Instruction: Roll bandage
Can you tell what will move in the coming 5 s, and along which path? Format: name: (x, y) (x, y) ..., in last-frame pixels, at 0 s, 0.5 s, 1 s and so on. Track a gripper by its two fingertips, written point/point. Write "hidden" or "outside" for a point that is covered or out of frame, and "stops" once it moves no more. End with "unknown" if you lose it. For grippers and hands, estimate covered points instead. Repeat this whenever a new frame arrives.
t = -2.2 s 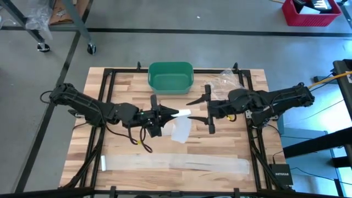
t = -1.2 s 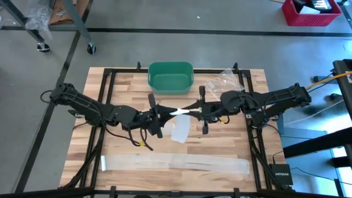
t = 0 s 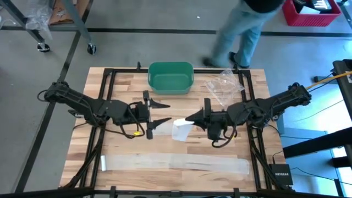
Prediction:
white gauze bandage: (177, 128) (178, 130) (178, 128) (178, 128) (178, 128) (178, 128) (178, 125) (178, 122) (177, 120) (175, 119) (175, 118)
robot's left gripper: (170, 108)/(172, 119) (176, 113)/(177, 123) (176, 114)/(176, 125) (177, 114)/(177, 125) (179, 114)/(179, 125) (179, 118)/(179, 122) (178, 112)/(178, 114) (177, 112)/(177, 115) (176, 110)/(177, 113) (172, 106)/(173, 109) (173, 110)/(174, 113)
robot's right gripper: (186, 121)/(186, 120) (184, 123)/(184, 122) (185, 120)/(185, 119) (184, 121)/(184, 119) (184, 120)/(184, 119) (184, 121)/(183, 118) (199, 122)/(199, 111) (192, 118)/(192, 109) (187, 121)/(186, 113) (180, 120)/(180, 120) (181, 119)/(180, 117)

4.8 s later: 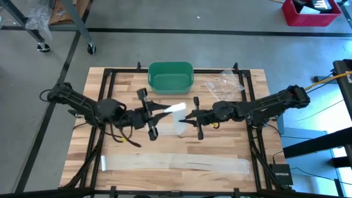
white gauze bandage: (174, 118) (175, 118) (174, 122) (173, 125) stops
robot's left gripper: (172, 109)/(173, 112) (172, 109)/(172, 111) (171, 119)/(171, 122) (172, 118)/(172, 121) (175, 120)/(176, 123) (176, 121)/(175, 122) (176, 121)/(175, 122) (172, 117)/(173, 124) (170, 112)/(172, 123) (175, 115)/(176, 125) (175, 117)/(176, 123)
robot's right gripper: (179, 121)/(179, 120) (189, 118)/(188, 109) (196, 120)/(194, 108) (188, 121)/(186, 108) (185, 125)/(183, 112) (183, 124)/(181, 115) (182, 123)/(181, 119) (181, 122)/(181, 120) (181, 120)/(181, 118) stops

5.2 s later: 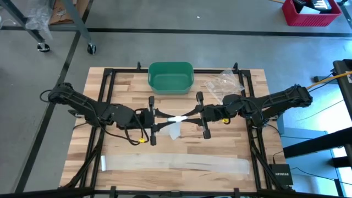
white gauze bandage: (173, 126) (174, 124) (173, 122) (173, 123) (173, 123) (174, 121) stops
robot's left gripper: (175, 118)/(175, 121) (174, 114)/(174, 116) (173, 115)/(173, 115) (173, 116)/(173, 116) (174, 116)/(173, 117) (171, 112)/(170, 115) (167, 111)/(169, 121) (171, 102)/(174, 111) (174, 108)/(175, 113) (173, 106)/(173, 109) (174, 110)/(174, 111)
robot's right gripper: (181, 120)/(181, 117) (198, 117)/(196, 109) (190, 117)/(189, 108) (182, 120)/(181, 107) (180, 115)/(180, 111) (181, 112)/(181, 109) (182, 109)/(182, 107) (182, 110)/(182, 107) (180, 111)/(180, 108) (187, 112)/(186, 103) (191, 113)/(190, 102)

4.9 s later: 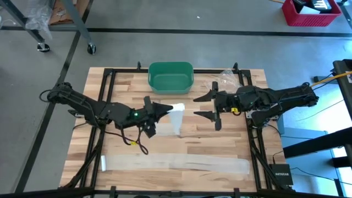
robot's left gripper: (173, 108)/(173, 109) (178, 116)/(177, 116) (177, 113)/(177, 114) (177, 114)/(177, 115) (176, 114)/(176, 116) (166, 107)/(169, 117) (173, 108)/(174, 118) (175, 107)/(176, 117) (176, 108)/(176, 113) (174, 108)/(174, 110) (172, 101)/(172, 104)
robot's right gripper: (193, 113)/(193, 101) (185, 117)/(185, 105) (186, 120)/(184, 108) (182, 117)/(182, 109) (182, 114)/(182, 111) (183, 113)/(183, 110) (182, 110)/(182, 108) (182, 109)/(182, 106) (181, 109)/(181, 107) (190, 115)/(190, 106) (199, 108)/(200, 98)

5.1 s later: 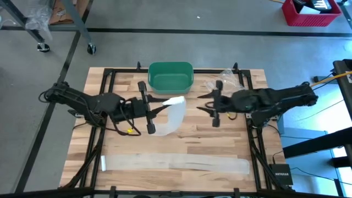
white gauze bandage: (174, 114) (172, 108) (171, 108) (171, 107) (172, 107) (172, 106) (178, 110) (185, 114) (189, 121) (191, 123) (188, 114)
robot's left gripper: (171, 100)/(172, 103) (166, 89)/(167, 92) (167, 88)/(168, 91) (167, 89)/(168, 92) (167, 90)/(168, 93) (166, 85)/(167, 88) (165, 82)/(166, 85) (176, 89)/(176, 91) (177, 98)/(177, 101) (177, 109)/(177, 111) (181, 111)/(181, 113)
robot's right gripper: (197, 108)/(198, 99) (186, 115)/(186, 107) (179, 115)/(180, 107) (175, 113)/(175, 104) (171, 112)/(171, 106) (174, 126)/(174, 125) (184, 134)/(184, 134) (187, 139)/(187, 139) (191, 137)/(191, 136) (193, 118)/(193, 117) (185, 100)/(185, 100)

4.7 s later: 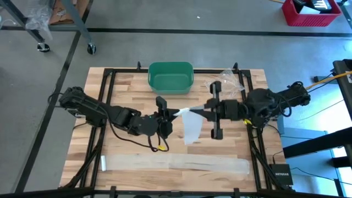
white gauze bandage: (191, 122) (186, 108) (188, 105) (186, 108) (181, 114) (182, 115) (182, 116) (184, 125) (185, 128) stops
robot's left gripper: (179, 110)/(179, 112) (183, 113)/(183, 115) (189, 117)/(189, 119) (188, 120)/(188, 123) (183, 124)/(183, 126) stops
robot's right gripper: (190, 111)/(190, 110) (182, 92)/(182, 92) (180, 83)/(180, 83) (174, 84)/(174, 83) (168, 100)/(170, 92) (172, 101)/(175, 94) (180, 108)/(182, 100) (182, 110)/(184, 103) (205, 127)/(205, 118) (197, 133)/(197, 124) (191, 137)/(191, 136)

